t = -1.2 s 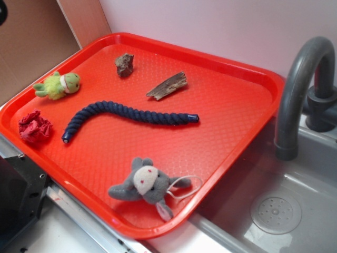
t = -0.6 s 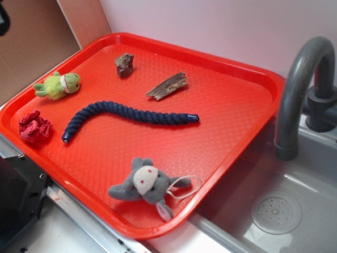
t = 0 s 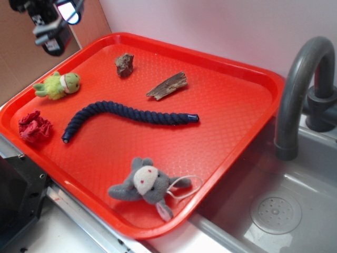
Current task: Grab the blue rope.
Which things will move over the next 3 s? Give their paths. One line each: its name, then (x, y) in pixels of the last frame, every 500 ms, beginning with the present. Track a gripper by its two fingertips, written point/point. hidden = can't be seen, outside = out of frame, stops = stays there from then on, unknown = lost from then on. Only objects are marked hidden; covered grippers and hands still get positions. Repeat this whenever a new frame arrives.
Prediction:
blue rope: (124, 111) (124, 111) (124, 111) (124, 112) (124, 113) (125, 85) (99, 15)
robot's right gripper: (81, 22)/(71, 46) (107, 54)/(93, 81) (116, 84)/(103, 112) (122, 99)/(112, 125) (122, 106)/(116, 121) (121, 83)/(118, 94) (82, 13)/(89, 20)

